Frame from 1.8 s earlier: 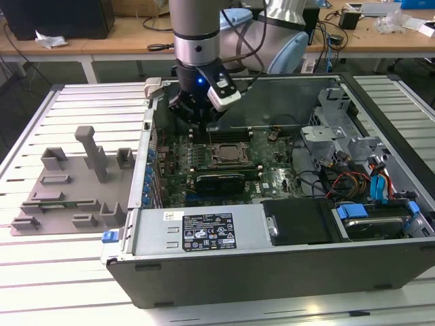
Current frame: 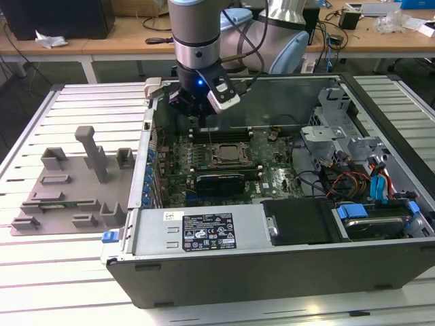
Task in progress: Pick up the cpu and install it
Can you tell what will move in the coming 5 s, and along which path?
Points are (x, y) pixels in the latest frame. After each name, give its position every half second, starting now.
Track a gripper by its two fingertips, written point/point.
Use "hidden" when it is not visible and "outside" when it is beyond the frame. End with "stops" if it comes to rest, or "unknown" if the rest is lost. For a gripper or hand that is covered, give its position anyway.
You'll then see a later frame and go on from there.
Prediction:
thin metal socket lever: (210, 137) (216, 137) (222, 138) stops
gripper: (204, 125)/(204, 125) (212, 125)/(211, 125) (221, 125)/(221, 125) (224, 125)/(224, 125) (224, 126)/(224, 126) (225, 128)/(225, 128) (227, 131)/(227, 131) (227, 133)/(227, 133) stops

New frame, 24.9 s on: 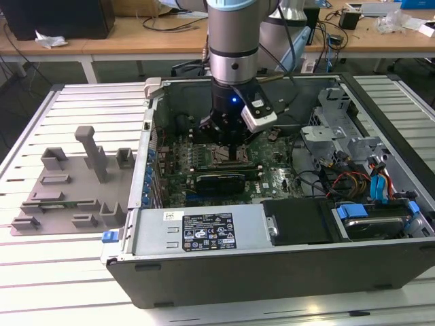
gripper: (233, 159)/(233, 159) (229, 160)/(229, 160) (225, 160)/(224, 160) (225, 162)/(224, 162) (225, 162)/(225, 162) (224, 161)/(224, 161) (222, 161)/(221, 161) (218, 162)/(218, 162) (216, 164)/(216, 164) stops

